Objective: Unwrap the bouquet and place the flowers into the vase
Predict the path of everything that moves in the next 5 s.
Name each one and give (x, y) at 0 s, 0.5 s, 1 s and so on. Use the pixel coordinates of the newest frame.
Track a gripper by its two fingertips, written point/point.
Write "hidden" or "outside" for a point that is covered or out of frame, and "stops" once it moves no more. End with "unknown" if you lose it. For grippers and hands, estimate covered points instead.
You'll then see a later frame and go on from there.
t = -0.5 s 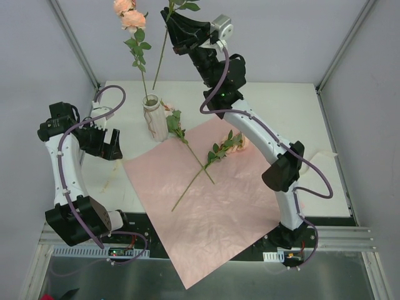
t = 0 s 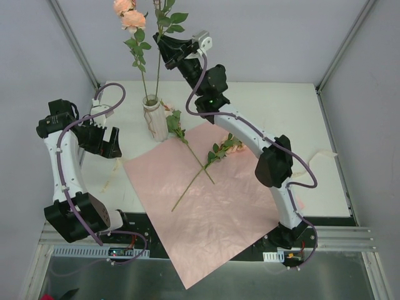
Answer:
tall peach rose stem: (162, 37) (165, 43) (168, 49) (170, 52) stops
pale pink rose stem: (184, 137) (184, 137) (184, 137) (184, 137) (184, 137) (186, 136) (191, 134) (200, 100) (209, 64) (204, 41) (168, 42)
short peach rose stem: (213, 164) (213, 164) (213, 164) (213, 164) (213, 164) (213, 164) (213, 165) (214, 170) (216, 176) (217, 180) (217, 180)
robot's right gripper: (156, 35)/(156, 34) (146, 71)/(147, 71) (161, 103)/(180, 93) (184, 139)/(201, 127) (188, 153)/(198, 144) (187, 146)/(192, 142) (195, 142)/(195, 142) (216, 119)/(216, 119) (211, 108)/(211, 108) (178, 52)/(179, 51) (133, 64)/(133, 63)

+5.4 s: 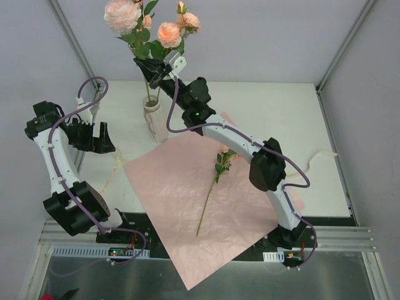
pale pink rose stem: (136, 43) (130, 62) (123, 82) stops
short peach rose stem: (217, 180) (217, 180) (217, 180) (217, 180) (217, 180) (217, 180) (218, 175) (209, 139) (179, 65) (161, 46) (158, 54)
robot's left gripper: (96, 144)/(115, 148) (96, 145)/(115, 148) (95, 144)/(114, 148) (96, 145)/(115, 150) (96, 146)/(116, 152) (98, 150)/(117, 155) (97, 151)/(117, 158) (96, 152)/(116, 158) (93, 149)/(113, 152) (90, 144)/(109, 145) (89, 144)/(108, 145)
robot's right gripper: (135, 58)/(136, 57) (135, 77)/(139, 74) (153, 105)/(168, 93) (190, 135)/(209, 129) (212, 165)/(231, 164) (217, 167)/(232, 168) (222, 166)/(223, 167) (217, 135)/(217, 135) (173, 75)/(173, 74) (141, 37)/(142, 37) (144, 57)/(145, 57)

